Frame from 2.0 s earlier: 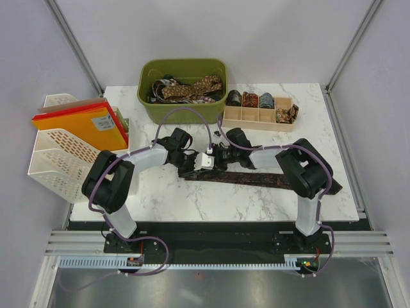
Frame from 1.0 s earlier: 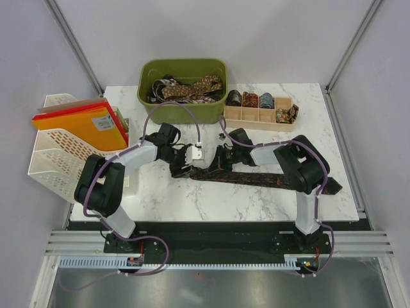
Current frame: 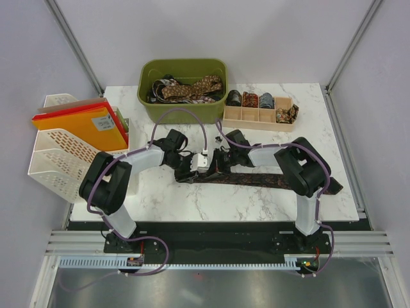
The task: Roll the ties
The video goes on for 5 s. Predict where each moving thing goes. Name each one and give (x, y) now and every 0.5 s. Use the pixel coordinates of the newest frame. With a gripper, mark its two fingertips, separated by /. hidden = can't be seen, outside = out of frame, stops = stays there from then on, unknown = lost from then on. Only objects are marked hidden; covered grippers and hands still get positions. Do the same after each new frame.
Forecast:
robot's left gripper: (193, 173)/(193, 182) (196, 174)/(196, 180) (207, 174)/(207, 179) (206, 174)/(206, 180) (206, 175)/(206, 181) (205, 175)/(205, 181) (205, 175)/(205, 182) (196, 170)/(196, 182) (199, 174)/(199, 184) (203, 175)/(203, 180) (208, 174)/(208, 181)
robot's right gripper: (206, 178)/(206, 178) (206, 178)/(206, 178) (206, 178)/(206, 178) (208, 177)/(209, 177) (208, 171)/(213, 173) (207, 173)/(210, 175) (206, 177)/(206, 177) (210, 178)/(210, 178) stops

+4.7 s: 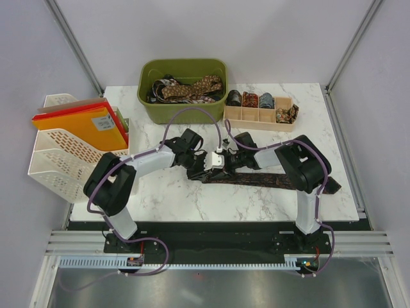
robot's left gripper: (205, 175)/(205, 180) (208, 175)/(208, 181) (209, 178)/(209, 183) (210, 179)/(210, 182) (209, 176)/(209, 186) (209, 175)/(209, 186) (213, 170)/(212, 183) (210, 176)/(209, 187) (210, 176)/(210, 182) (210, 176)/(210, 183) (222, 173)/(221, 180)
robot's right gripper: (210, 179)/(210, 179) (210, 179)/(210, 179) (213, 177)/(216, 179) (216, 177)/(216, 177) (217, 180)/(217, 180) (221, 178)/(221, 178) (221, 179)/(221, 179) (217, 179)/(217, 179) stops

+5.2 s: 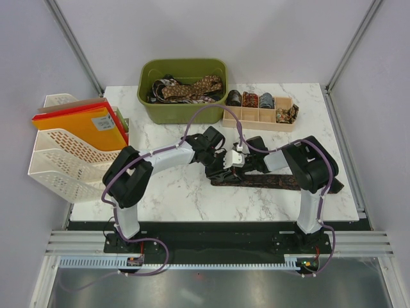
robot's left gripper: (223, 175)/(222, 181) (222, 177)/(222, 182) (222, 178)/(221, 183) (221, 178)/(221, 183) (219, 178)/(219, 183) (217, 178)/(217, 183) (216, 177)/(216, 184) (208, 173)/(209, 186) (208, 174)/(209, 185) (212, 174)/(212, 182) (216, 176)/(216, 182)

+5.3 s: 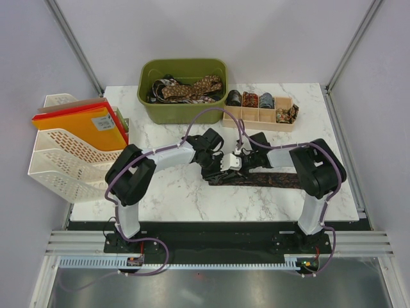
dark brown patterned tie: (270, 180) (267, 179) (264, 178) stops
robot's left gripper: (217, 177)/(217, 183) (217, 177)/(217, 182) (217, 177)/(217, 182) (207, 175)/(207, 180) (198, 167)/(199, 183) (199, 165)/(201, 181) (206, 167)/(207, 182) (208, 175)/(207, 190) (208, 174)/(209, 182) (203, 172)/(204, 186) (207, 168)/(208, 180)
robot's right gripper: (221, 178)/(224, 180) (221, 171)/(226, 174) (220, 176)/(222, 178) (211, 175)/(211, 175) (212, 175)/(212, 175) (216, 173)/(216, 173) (217, 177)/(217, 177) (217, 177)/(217, 177) stops

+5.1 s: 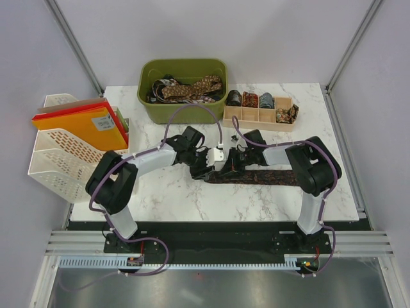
robot's left gripper: (208, 169)/(208, 179) (216, 173)/(216, 179) (216, 175)/(216, 180) (216, 175)/(216, 180) (216, 175)/(216, 180) (216, 174)/(216, 180) (218, 171)/(218, 183) (212, 167)/(213, 182) (215, 171)/(215, 179) (216, 172)/(216, 179) (216, 174)/(216, 180)
robot's right gripper: (220, 176)/(220, 176) (216, 175)/(216, 175) (219, 174)/(221, 175) (222, 167)/(225, 169) (220, 172)/(222, 173) (222, 174)/(222, 174) (227, 175)/(227, 175) (228, 175)/(228, 175) (224, 176)/(224, 176) (219, 175)/(219, 175) (222, 172)/(224, 174)

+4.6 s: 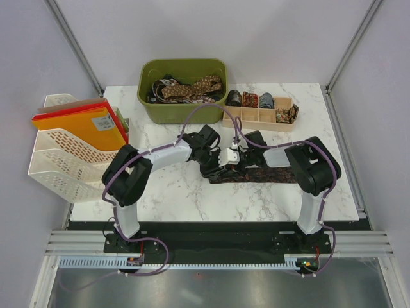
robot's left gripper: (216, 172)/(216, 179) (216, 174)/(217, 180) (217, 174)/(217, 180) (217, 174)/(217, 181) (213, 171)/(214, 184) (211, 165)/(212, 181) (211, 171)/(212, 179) (216, 172)/(216, 179) stops
robot's right gripper: (219, 175)/(219, 175) (222, 171)/(225, 173) (222, 166)/(227, 170) (222, 172)/(222, 172) (229, 175)/(229, 175) (227, 176)/(227, 176) (219, 176)/(219, 176) (216, 176)/(216, 176) (219, 173)/(223, 176) (221, 169)/(225, 173) (220, 174)/(220, 174)

